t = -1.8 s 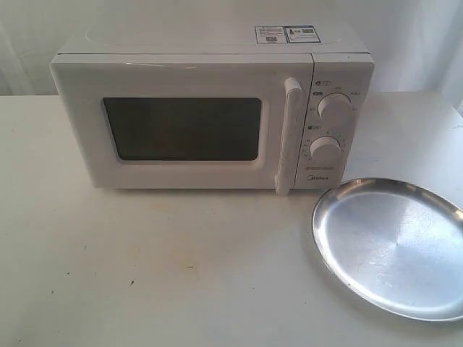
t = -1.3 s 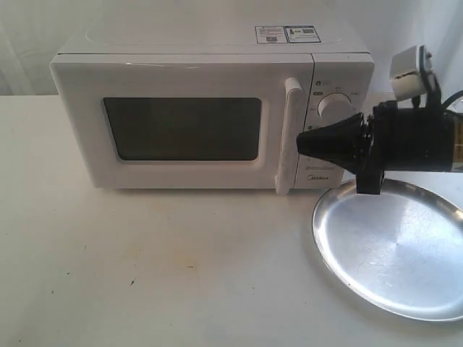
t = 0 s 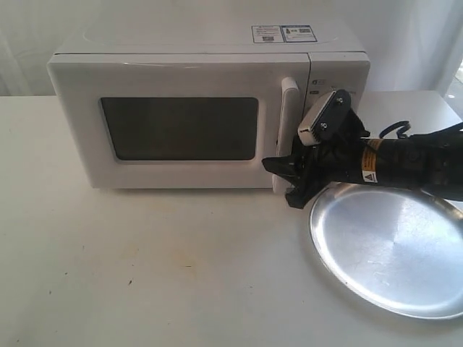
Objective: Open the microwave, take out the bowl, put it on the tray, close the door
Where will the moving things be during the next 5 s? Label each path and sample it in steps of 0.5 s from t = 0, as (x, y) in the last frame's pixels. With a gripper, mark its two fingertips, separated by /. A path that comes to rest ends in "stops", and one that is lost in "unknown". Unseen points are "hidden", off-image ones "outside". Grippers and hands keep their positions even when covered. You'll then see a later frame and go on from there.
white microwave door: (181, 122) (180, 138) (179, 148) (146, 184) (67, 213) (43, 206) stops
cream bowl: hidden hidden hidden (191, 124) (191, 124) (191, 124) (198, 115) (282, 156) (363, 202) (359, 213) hidden
robot's right gripper: (223, 145)/(234, 122) (217, 176)/(217, 163) (227, 180)/(229, 155) (236, 268)/(236, 241) (240, 96)/(251, 79) (144, 150)/(159, 110) (131, 122)/(141, 99) (67, 155)/(68, 151) (307, 188)/(309, 186) (281, 184)/(310, 158) (89, 131)/(91, 129)

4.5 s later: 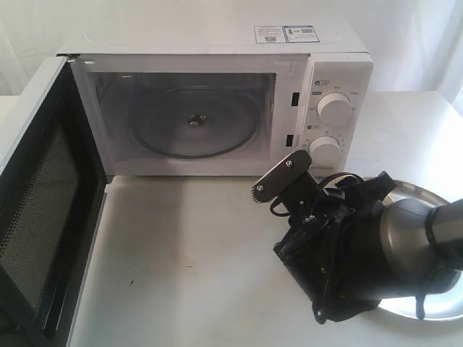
white microwave door: (43, 206) (43, 206) (104, 183) (165, 159) (183, 124) stops
robot's right gripper: (281, 184)/(310, 158) (89, 131)/(91, 129) outside (14, 17)/(14, 17) outside outside (284, 21)/(284, 21) (395, 166)/(395, 166) outside outside outside

